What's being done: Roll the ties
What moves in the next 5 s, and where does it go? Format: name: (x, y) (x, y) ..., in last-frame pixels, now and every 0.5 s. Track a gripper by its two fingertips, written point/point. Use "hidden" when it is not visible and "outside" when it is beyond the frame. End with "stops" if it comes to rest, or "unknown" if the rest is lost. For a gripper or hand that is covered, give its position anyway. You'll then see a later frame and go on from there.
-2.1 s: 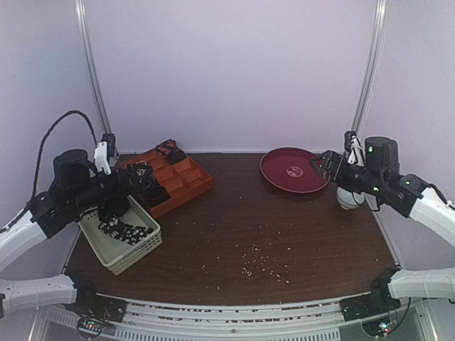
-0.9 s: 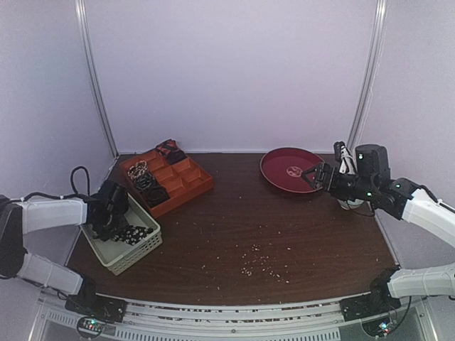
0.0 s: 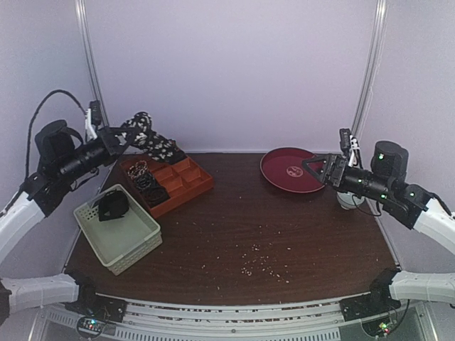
black tie with white floral pattern: (153, 141) (195, 151) (229, 159) (229, 163) (233, 190) (246, 204) (257, 167) (274, 186) (298, 217) (302, 222) (298, 224)
left gripper: (138, 129)/(137, 132) (184, 143)/(184, 146) (222, 154)/(221, 157) (215, 156)/(214, 160) (203, 173)/(202, 176) (199, 194)/(198, 198) (208, 207)/(207, 211) (219, 229)/(217, 233) (233, 254)/(229, 261) (241, 277)/(235, 285) (231, 279)/(226, 287)
right gripper: (302, 163)/(319, 179) (269, 174)/(269, 192) (238, 182)/(225, 203) (233, 181)/(225, 198) (253, 185)/(255, 191) (276, 166)/(276, 173) (288, 113)/(285, 125) (309, 128)/(306, 139) (327, 166)/(326, 174) (333, 176)/(332, 183) (334, 180)/(333, 188)

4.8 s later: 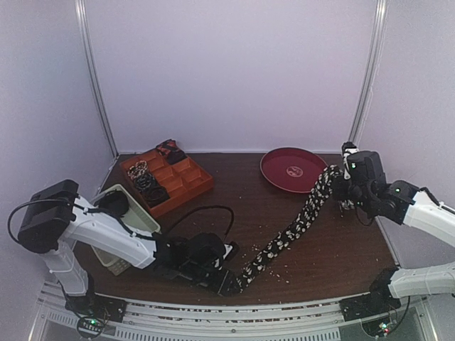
black tie with white floral pattern: (302, 222) (294, 226) (287, 230) (282, 234) (282, 239) stops
left gripper: (241, 286)/(236, 293) (221, 273)/(216, 281) (203, 264)/(199, 272) (193, 264)/(189, 272) (191, 266)/(186, 274) (187, 258)/(182, 266) (192, 261)/(187, 269) (193, 260)/(188, 268) stops
right gripper: (334, 178)/(333, 185) (334, 183)/(333, 190) (333, 190)/(333, 196) (336, 202)/(341, 207) (346, 216)/(355, 220) (324, 220)/(333, 226) (318, 224)/(326, 230) (316, 223)/(323, 229) (295, 221)/(301, 228) (228, 241)/(232, 249) (201, 255)/(205, 261)

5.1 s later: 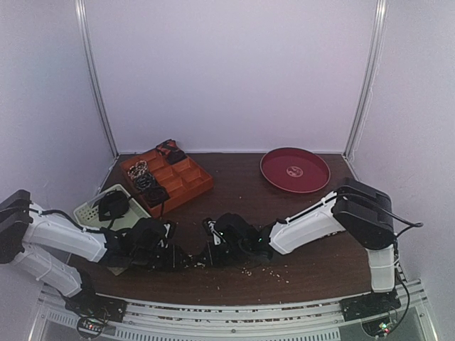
left gripper: (191, 259)/(189, 265) (192, 253)/(189, 260) (192, 258)/(190, 264) (199, 252)/(195, 259) (202, 249)/(198, 258) (199, 251)/(195, 259) (196, 253)/(193, 260) (193, 255)/(191, 261) (199, 252)/(196, 258) (209, 250)/(205, 257) (217, 247)/(213, 254)
right gripper: (197, 257)/(200, 264) (197, 257)/(201, 264) (198, 257)/(201, 264) (199, 257)/(203, 264) (201, 257)/(205, 265) (203, 256)/(207, 264) (205, 255)/(208, 262) (207, 254)/(210, 261) (204, 254)/(207, 261) (210, 253)/(212, 260) (217, 250)/(219, 257)

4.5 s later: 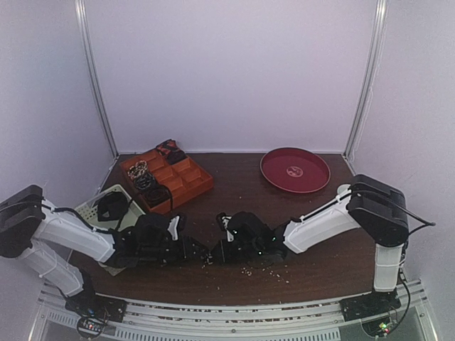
left gripper: (210, 249)/(206, 256) (218, 247)/(214, 254) (227, 244)/(222, 252) (222, 243)/(216, 251) (212, 247)/(208, 254) (216, 254)/(212, 261) (210, 254)/(206, 262) (207, 254)/(204, 262) (211, 254)/(208, 261) (214, 252)/(212, 259) (214, 251)/(212, 258)
right gripper: (210, 253)/(213, 260) (217, 250)/(220, 257) (225, 247)/(227, 254) (219, 250)/(223, 256) (215, 248)/(218, 255) (216, 250)/(219, 256) stops

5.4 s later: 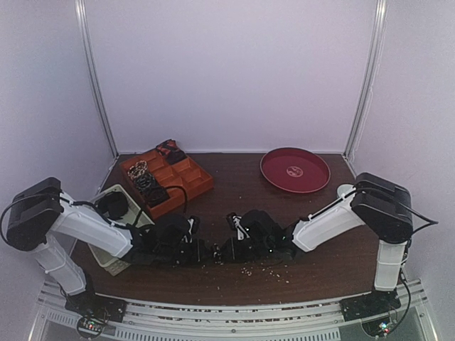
left gripper: (215, 251)/(213, 258) (220, 251)/(217, 257) (228, 250)/(225, 257) (224, 252)/(222, 258) (221, 253)/(218, 258) (209, 261)/(207, 266) (216, 258)/(213, 265) (222, 256)/(219, 264) (222, 256)/(219, 264) (217, 257)/(215, 265) (218, 257)/(215, 264)
right gripper: (219, 250)/(221, 258) (225, 248)/(227, 256) (229, 244)/(233, 250) (231, 246)/(234, 253) (233, 249)/(236, 256) (224, 254)/(227, 261) stops

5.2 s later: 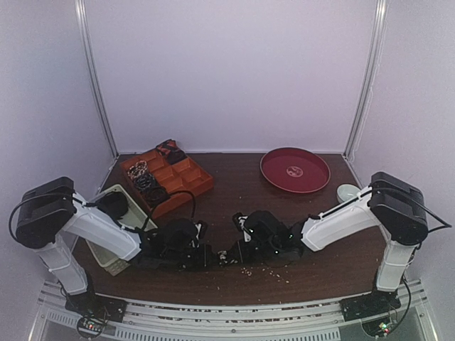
left gripper: (220, 256)/(218, 264) (223, 254)/(221, 261) (217, 257)/(215, 265) (217, 260)/(215, 268) (224, 256)/(222, 265) (229, 253)/(227, 262) (233, 252)/(231, 260) (236, 251)/(233, 260) (241, 251)/(238, 261) (240, 252)/(237, 261) (229, 255)/(227, 261)
right gripper: (226, 253)/(229, 259) (229, 252)/(232, 259) (223, 253)/(226, 261) (222, 254)/(225, 261) (228, 252)/(231, 260) (233, 250)/(236, 258) (237, 249)/(240, 257) (241, 246)/(245, 254) (242, 242)/(246, 251) (245, 248)/(247, 255) (243, 249)/(246, 256)

